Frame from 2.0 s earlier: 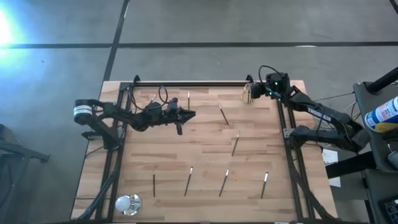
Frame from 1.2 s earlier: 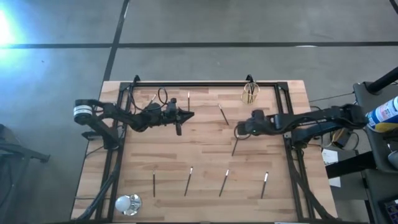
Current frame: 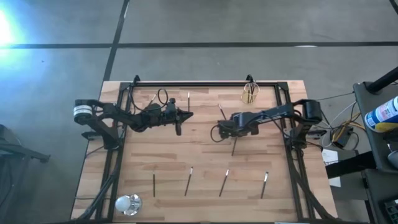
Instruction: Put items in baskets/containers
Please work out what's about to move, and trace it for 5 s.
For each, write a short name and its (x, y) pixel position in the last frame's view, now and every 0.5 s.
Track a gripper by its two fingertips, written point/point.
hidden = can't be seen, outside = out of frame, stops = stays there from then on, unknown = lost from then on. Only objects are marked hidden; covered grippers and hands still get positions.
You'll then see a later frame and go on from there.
thin black paintbrush: (236, 144) (241, 143) (240, 127) (246, 98) (251, 88) (251, 89) stops
robot's left gripper: (193, 113)/(193, 114) (193, 114)/(193, 114) (192, 113)/(193, 113) (192, 112)/(193, 113) (192, 112)/(192, 112) (192, 113)/(192, 113) (191, 112)/(191, 112) (187, 97)/(189, 97) (188, 94)/(192, 95) (188, 95)/(190, 95) (186, 96)/(186, 96)
robot's right gripper: (236, 132)/(238, 132) (239, 130)/(239, 130) (236, 112)/(236, 112) (244, 81)/(244, 81) (258, 74)/(258, 74) (257, 79)/(257, 79) (251, 84)/(254, 83) (246, 95)/(247, 95) stops

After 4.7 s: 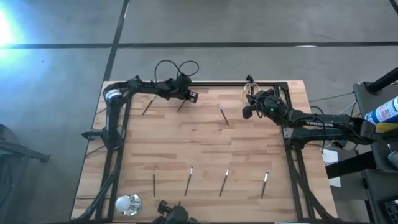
thin black paintbrush: (183, 103) (186, 103) (194, 106) (207, 111) (208, 110) (219, 105) (233, 98) (247, 91) (250, 91) stops
robot's left gripper: (187, 96)/(188, 96) (186, 95)/(186, 95) (204, 96)/(204, 96) (210, 100)/(210, 100) (211, 100)/(211, 100) (211, 101)/(211, 101) (204, 100)/(205, 102) (201, 106)/(202, 108) (201, 107)/(202, 109) (200, 111)/(201, 113) (189, 129)/(189, 129)
robot's right gripper: (246, 95)/(246, 95) (246, 96)/(246, 96) (233, 105)/(233, 105) (216, 110)/(217, 105) (208, 107)/(209, 103) (209, 106)/(209, 106) (236, 86)/(236, 86) (253, 77)/(253, 77) (251, 84)/(253, 83) (250, 89)/(251, 88) (244, 112)/(244, 112)

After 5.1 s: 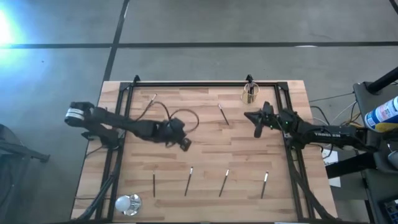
thin black paintbrush: (154, 184) (154, 184) (154, 184) (154, 183) (153, 180) (161, 164) (185, 149) (209, 134) (220, 126) (220, 125) (239, 103)
robot's left gripper: (186, 135)/(186, 135) (159, 166)/(163, 166) (152, 169)/(156, 169) (153, 170)/(156, 170) (154, 170)/(154, 170) (163, 150)/(163, 150) (200, 130)/(200, 130) (215, 120)/(215, 120) (219, 118)/(219, 118) (219, 118)/(219, 118) (212, 119)/(212, 121)
robot's right gripper: (244, 114)/(244, 114) (243, 117)/(243, 117) (243, 117)/(243, 117) (243, 117)/(243, 117) (243, 117)/(243, 117) (243, 117)/(243, 117) (243, 119)/(243, 119) (238, 124)/(238, 121) (224, 124)/(224, 118) (218, 122)/(218, 119) (232, 101)/(232, 101)

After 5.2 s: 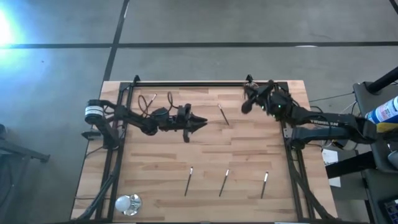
thin black paintbrush: (246, 94) (249, 86) (250, 90) stops
thin black paintbrush: (224, 183) (224, 183) (224, 183) (224, 183) (224, 183) (224, 183) (224, 183) (224, 183) (224, 183) (228, 184) (229, 176)
robot's left gripper: (207, 120)/(207, 122) (199, 120)/(199, 122) (199, 120)/(199, 123) (198, 123)/(199, 125) (195, 123)/(195, 123) stops
robot's right gripper: (244, 86)/(244, 86) (252, 73)/(252, 73) (248, 80)/(249, 80) (251, 84)/(255, 83) (248, 109)/(248, 109) (241, 135)/(241, 135) (230, 165)/(230, 165) (227, 171)/(231, 171) (228, 169)/(229, 170) (229, 169)/(229, 169) (226, 160)/(227, 160)

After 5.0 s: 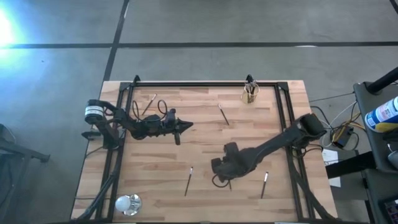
thin black paintbrush: (229, 176) (236, 136) (247, 101) (252, 85) (252, 86) (251, 89) stops
robot's left gripper: (193, 124)/(193, 124) (193, 124)/(193, 124) (193, 124)/(193, 124) (193, 124)/(193, 124) (193, 124)/(193, 124) (193, 124)/(193, 124) (194, 127)/(194, 127) (192, 119)/(192, 119) (166, 100)/(166, 100) (159, 95)/(163, 96) (156, 92)/(160, 94)
robot's right gripper: (226, 160)/(227, 160) (233, 120)/(233, 120) (258, 80)/(258, 80) (261, 74)/(261, 74) (254, 80)/(254, 80) (251, 85)/(251, 85) (252, 85)/(255, 84) (245, 92)/(245, 92) (245, 112)/(245, 112) stops

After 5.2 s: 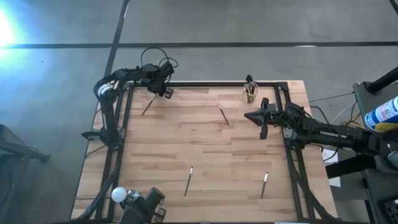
thin black paintbrush: (149, 105) (150, 105) (158, 105) (176, 108) (202, 116) (212, 122) (216, 122) (220, 119) (248, 89) (249, 85) (249, 85)
robot's left gripper: (155, 94)/(159, 95) (157, 99)/(158, 99) (159, 98)/(159, 98) (180, 97)/(180, 97) (199, 107)/(199, 107) (211, 113)/(211, 113) (211, 113)/(211, 113) (211, 112)/(211, 112) (207, 114)/(208, 116) stops
robot's right gripper: (245, 115)/(245, 115) (245, 115)/(245, 115) (244, 117)/(244, 116) (244, 115)/(244, 115) (238, 119)/(238, 117) (220, 122)/(220, 117) (210, 119)/(210, 114) (213, 113)/(213, 113) (244, 82)/(244, 82) (251, 74)/(251, 74) (254, 64)/(255, 64)

